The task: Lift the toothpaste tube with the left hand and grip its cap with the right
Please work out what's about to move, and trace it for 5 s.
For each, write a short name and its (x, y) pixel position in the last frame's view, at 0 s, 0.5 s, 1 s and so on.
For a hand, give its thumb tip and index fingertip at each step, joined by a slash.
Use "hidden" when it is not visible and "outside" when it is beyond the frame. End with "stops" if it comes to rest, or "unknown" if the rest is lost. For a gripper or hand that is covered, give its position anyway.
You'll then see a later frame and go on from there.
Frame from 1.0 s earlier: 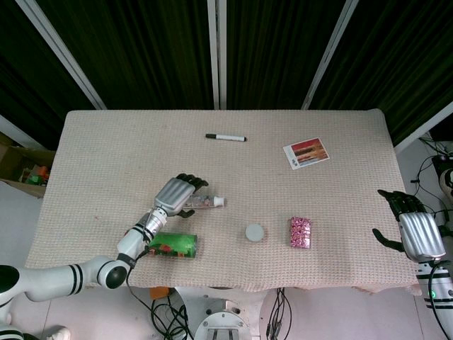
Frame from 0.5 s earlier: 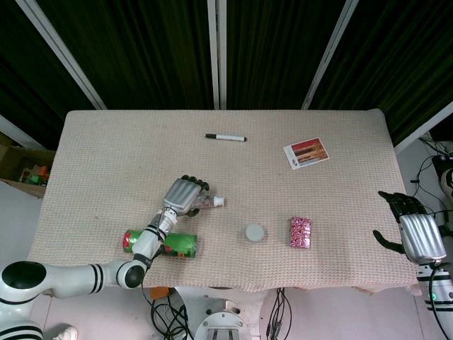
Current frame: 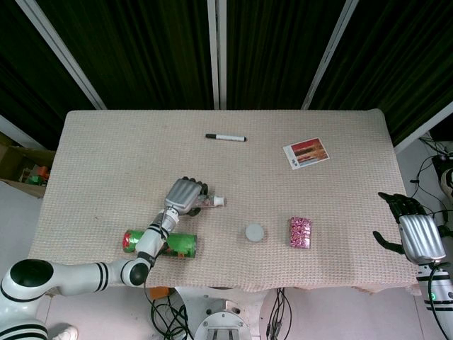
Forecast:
toothpaste tube with white cap: (198, 202) (196, 200) (202, 194) (218, 202) (228, 209) (231, 212) (231, 212) (230, 211) (227, 208) stops
left robot hand: (200, 209)/(205, 194) (198, 205)/(202, 193) (205, 199)/(207, 186) (221, 207)/(225, 193) (232, 214)/(236, 200) (236, 218)/(241, 204) (237, 219)/(241, 204) (236, 217)/(240, 203) (235, 213)/(236, 200) stops
right robot hand: (374, 232)/(378, 193) (373, 232)/(377, 193) (353, 220)/(350, 185) (308, 211)/(301, 189) (280, 211)/(270, 195) (270, 214)/(258, 200) (266, 217)/(257, 204) (262, 217)/(254, 204) (258, 216)/(252, 202) (256, 213)/(252, 200) (255, 211)/(253, 198)

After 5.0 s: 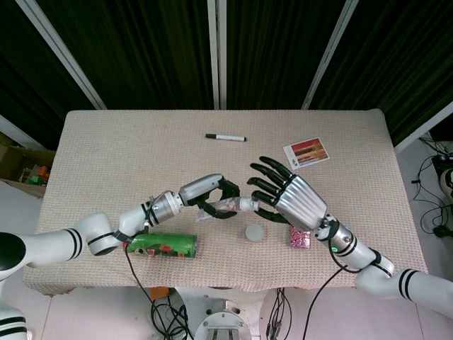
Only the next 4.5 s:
toothpaste tube with white cap: (228, 208) (227, 204) (224, 202) (222, 200) (221, 198) (218, 196) (214, 189) (210, 182) (208, 178) (208, 176)
left robot hand: (236, 212)/(236, 198) (236, 211)/(234, 195) (234, 208)/(233, 193) (233, 206)/(232, 191) (233, 204)/(231, 189) (230, 201)/(228, 187) (225, 193)/(222, 180) (220, 184)/(220, 171) (204, 172)/(210, 153) (190, 160)/(197, 135)
right robot hand: (255, 210)/(253, 198) (259, 210)/(257, 196) (263, 207)/(258, 195) (266, 210)/(261, 198) (267, 213)/(262, 201) (281, 207)/(277, 194) (302, 201)/(299, 187) (310, 200)/(307, 186) (324, 198)/(322, 183) (340, 196)/(338, 180)

